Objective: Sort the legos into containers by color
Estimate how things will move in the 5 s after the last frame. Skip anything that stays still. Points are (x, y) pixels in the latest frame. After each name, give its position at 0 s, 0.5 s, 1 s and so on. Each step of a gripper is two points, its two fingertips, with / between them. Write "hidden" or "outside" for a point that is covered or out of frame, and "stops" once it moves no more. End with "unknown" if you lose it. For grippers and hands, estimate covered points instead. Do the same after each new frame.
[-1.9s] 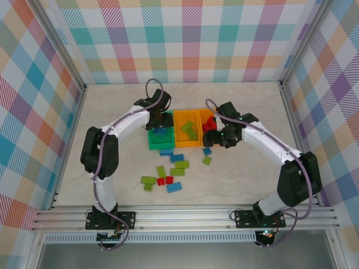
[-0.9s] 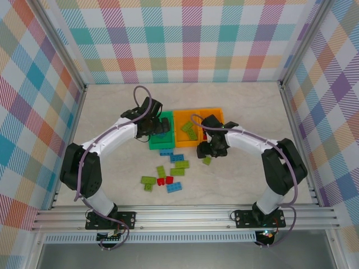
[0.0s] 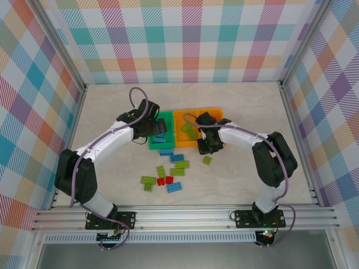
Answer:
long green lego brick: (182, 164) (182, 164) (182, 164) (182, 164) (182, 164) (182, 164) (182, 164) (182, 165) hidden (191, 124) (192, 125)
robot's left gripper: (141, 132)/(160, 127) (134, 139)/(153, 133) (125, 151)/(144, 144) (129, 157)/(148, 150) (125, 162)/(145, 155) (127, 162)/(146, 156) (128, 163)/(148, 157) (127, 167)/(146, 160) (128, 168)/(147, 162) (129, 175)/(148, 169) (130, 175)/(148, 168)
robot's right gripper: (203, 151)/(208, 150) (176, 130)/(181, 128) (163, 133)/(170, 131) (160, 134)/(171, 132) (182, 163)/(195, 157) (180, 166)/(196, 163) (175, 168)/(191, 165) (177, 167)/(188, 166) (179, 160)/(191, 159) (184, 124)/(196, 125) (181, 124)/(199, 126)

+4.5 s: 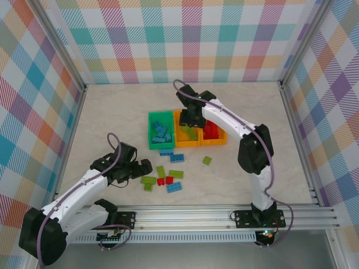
small green lego brick: (207, 160) (207, 160) (207, 160) (205, 156) (199, 144) (193, 132) (190, 129) (189, 133) (189, 137) stops
robot's left gripper: (129, 175)/(148, 169) (130, 175)/(148, 168) (131, 177)/(150, 170) (133, 175)/(152, 168) (132, 175)/(151, 168) (132, 175)/(151, 169) (134, 175)/(153, 169) (133, 172)/(152, 165) (124, 171)/(141, 161) (121, 173)/(139, 163) (121, 173)/(139, 163)
robot's right gripper: (184, 124)/(196, 125) (181, 124)/(199, 126) (199, 146)/(216, 149) (199, 157)/(214, 160) (205, 161)/(210, 162) (190, 129)/(196, 130) (187, 126)/(197, 128) (175, 145)/(190, 140) (159, 187)/(166, 173) (158, 189)/(163, 174) (160, 189)/(163, 178)

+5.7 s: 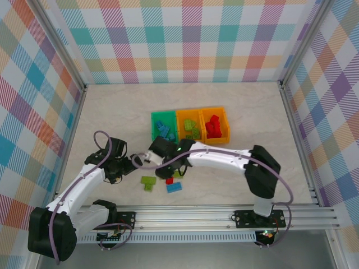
long blue lego brick: hidden (177, 158) (177, 158) (177, 158) (177, 158) (177, 158) (177, 158) (177, 158) (173, 145) (166, 132) (166, 131)
robot's left gripper: (120, 176)/(137, 165) (120, 176)/(138, 165) (122, 176)/(139, 166) (126, 174)/(144, 165) (152, 156)/(171, 151) (167, 156)/(186, 155) (168, 157)/(185, 157) (171, 160)/(183, 160) (171, 148)/(184, 148) (158, 123)/(170, 121) (155, 128)/(174, 126)
robot's right gripper: (161, 173)/(163, 169) (206, 126)/(211, 125) (214, 127)/(221, 128) (211, 128)/(228, 130) (206, 137)/(225, 138) (228, 131)/(248, 138) (234, 134)/(254, 142) (235, 135)/(254, 144) (234, 138)/(252, 147) (220, 149)/(238, 155) (195, 169)/(214, 170)

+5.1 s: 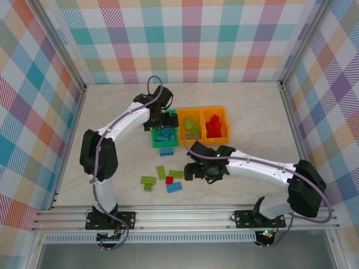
long blue lego brick: (174, 187) (174, 187) (174, 187) hidden (171, 130) (168, 127) (168, 131) (168, 131) hidden hidden hidden
robot's left gripper: (153, 127)/(173, 125) (134, 135)/(154, 131) (125, 142)/(145, 136) (123, 144)/(143, 137) (123, 158)/(142, 152) (129, 168)/(148, 163) (138, 167)/(157, 163) (154, 157)/(174, 155) (161, 152)/(179, 151) (160, 151)/(176, 150) (163, 151)/(174, 150)
robot's right gripper: (190, 175)/(209, 175) (165, 188)/(185, 184) (164, 192)/(181, 187) (173, 190)/(186, 187) (170, 138)/(183, 139) (161, 124)/(172, 127) (158, 122)/(175, 127) (182, 118)/(202, 121) (212, 126)/(231, 133) (216, 122)/(235, 130) (216, 121)/(233, 130)

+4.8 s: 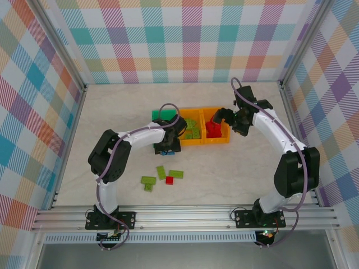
long blue lego brick: (168, 151) (166, 146) (164, 134) (164, 122) (167, 121) stops
square red lego brick: (169, 180) (169, 180) (169, 180) (169, 180) (169, 180) (169, 180) (172, 181) hidden (216, 126) (220, 124) (219, 117)
robot's left gripper: (162, 151)/(174, 150) (159, 149)/(171, 148) (155, 121)/(166, 119) (156, 118)/(174, 116) (143, 126)/(162, 121) (134, 136)/(154, 130) (130, 138)/(149, 132) (129, 143)/(149, 137) (130, 157)/(149, 153) (133, 161)/(153, 156) (141, 162)/(161, 157)
robot's right gripper: (217, 122)/(234, 130) (216, 121)/(233, 129) (210, 135)/(227, 141) (191, 155)/(209, 162) (169, 172)/(185, 175) (166, 180)/(179, 181) (168, 181)/(175, 182) (176, 163)/(182, 164) (210, 126)/(216, 128) (216, 125)/(222, 126) (215, 116)/(221, 117)

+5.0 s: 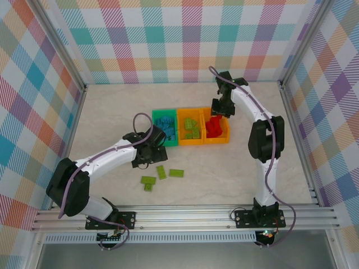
robot's left gripper: (141, 162)/(161, 157) (145, 163)/(165, 159) (146, 164)/(166, 160) (156, 163)/(176, 161) (168, 168)/(187, 170) (169, 171)/(185, 173) (174, 171)/(183, 172) (182, 148)/(192, 150) (169, 167)/(185, 170) (170, 172)/(186, 173) (172, 173)/(186, 174)
robot's right gripper: (215, 116)/(221, 117) (212, 120)/(218, 120) (208, 120)/(219, 121) (206, 121)/(223, 123) (209, 117)/(226, 121) (212, 118)/(230, 122) (213, 118)/(231, 122) (214, 116)/(231, 120) (214, 121)/(231, 126) stops

